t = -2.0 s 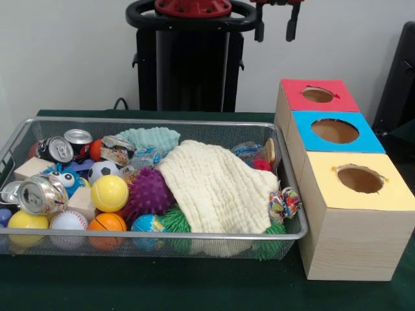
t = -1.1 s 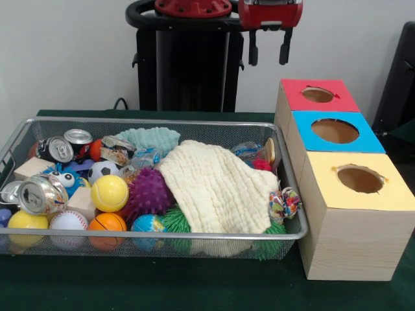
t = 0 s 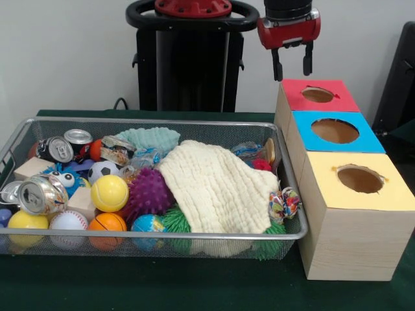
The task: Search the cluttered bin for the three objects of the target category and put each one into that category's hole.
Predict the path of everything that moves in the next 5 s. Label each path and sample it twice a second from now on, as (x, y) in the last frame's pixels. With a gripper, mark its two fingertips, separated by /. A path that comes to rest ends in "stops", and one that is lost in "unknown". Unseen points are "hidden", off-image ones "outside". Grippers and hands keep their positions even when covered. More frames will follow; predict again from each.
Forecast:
gripper: (301, 74)/(281, 78) (295, 70)/(275, 75) (272, 69)/(250, 72) (269, 72)/(249, 75) (262, 82)/(244, 86) (251, 84)/(234, 89) (249, 85)/(231, 90) (249, 91)/(231, 95) (252, 103)/(234, 107) (263, 118)/(243, 123) (279, 150)/(259, 155)

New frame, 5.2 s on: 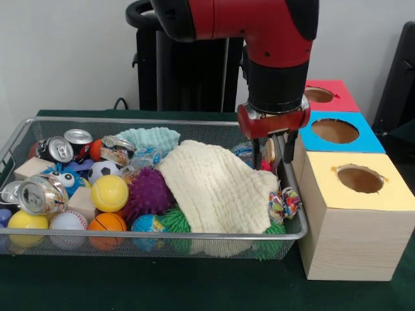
cream cloth: (219, 193) (219, 193) (219, 193) (220, 194) (224, 196) (223, 196) (220, 195) (216, 190) (213, 186) (211, 183) (210, 181)
multicolored rope toy: (283, 204) (283, 204) (283, 204) (283, 205) (285, 207) (283, 211) (278, 210) (274, 202) (272, 194) (270, 189) (270, 187)
green spiky ball: (262, 236) (262, 236) (262, 236) (262, 236) (263, 237) (263, 238) (262, 238) (260, 233) (258, 225) (256, 217) (255, 214)
gripper: (280, 162)/(259, 168) (254, 198)/(229, 203) (226, 213)/(200, 216) (269, 210)/(247, 214) (270, 215)/(248, 218) (267, 224)/(246, 227) (260, 227)/(239, 229) (248, 216)/(227, 218) (249, 206)/(229, 209) (247, 200)/(228, 203) (247, 198)/(229, 200)

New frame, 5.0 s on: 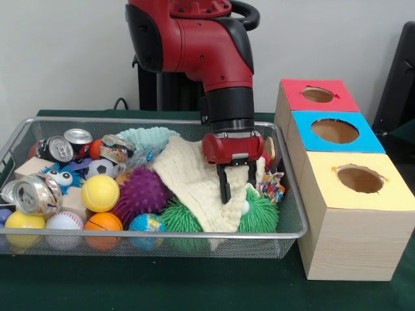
cream cloth: (210, 181) (207, 179) (201, 174) (192, 159) (190, 155) (189, 152) (193, 150) (193, 148) (193, 147) (195, 146) (203, 147)
multicolored rope toy: (270, 187) (268, 183) (258, 176) (241, 166) (238, 164) (239, 164) (241, 166) (241, 166) (241, 166) (242, 166) (245, 169)
green spiky ball: (255, 214) (254, 210) (244, 205) (228, 201) (228, 200) (230, 201) stops
gripper: (247, 198)/(229, 200) (245, 194)/(227, 197) (232, 186)/(214, 190) (209, 172)/(191, 175) (207, 169)/(190, 171) (210, 163)/(194, 165) (219, 163)/(203, 164) (223, 159)/(206, 159) (225, 158)/(208, 157) (231, 154)/(214, 153) (253, 143)/(235, 144)

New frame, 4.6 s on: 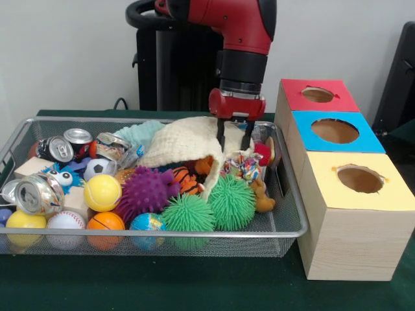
cream cloth: (196, 146) (205, 147) stops
gripper: (238, 151)/(221, 150) (256, 141)/(239, 142) (267, 136)/(250, 137) (266, 136)/(249, 138) (264, 139)/(247, 141) (264, 138)/(247, 140) (263, 138)/(247, 140) (264, 140)/(248, 142) (262, 143)/(246, 145) (261, 146)/(245, 148) (263, 135)/(247, 137)

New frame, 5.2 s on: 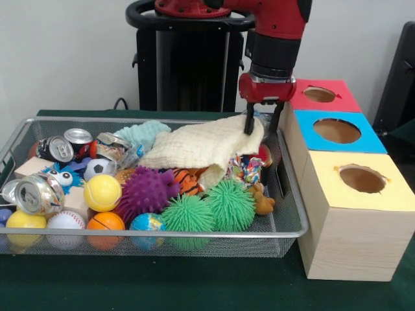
multicolored rope toy: (244, 170) (244, 171) (244, 172) (255, 198) (266, 228) stops
gripper: (266, 131)/(249, 132) (268, 131)/(251, 133) (272, 154)/(252, 156) (291, 178)/(268, 181) (293, 186)/(270, 189) (293, 198)/(270, 201) (298, 208)/(275, 211) (304, 196)/(282, 199) (295, 176)/(273, 178) (280, 158)/(259, 160) (276, 141)/(256, 143)

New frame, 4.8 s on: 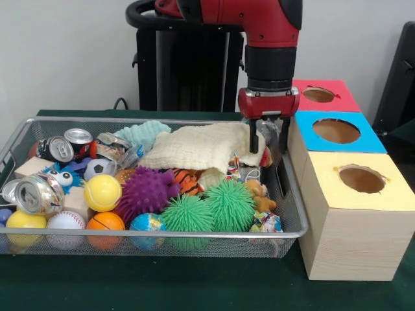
cream cloth: (204, 150) (204, 148) (205, 146) (206, 146) (207, 146) (208, 150) (208, 158) (207, 167) stops
green spiky ball: (230, 206) (230, 206) (230, 206) (230, 206) (230, 206) (230, 206) (231, 211) (230, 215) stops
gripper: (275, 149)/(255, 150) (272, 132)/(253, 134) (275, 127)/(255, 129) (276, 125)/(256, 126) (275, 121)/(255, 123) (258, 139)/(237, 141) (249, 175)/(227, 177) (266, 227)/(242, 229) (275, 239)/(252, 241) stops

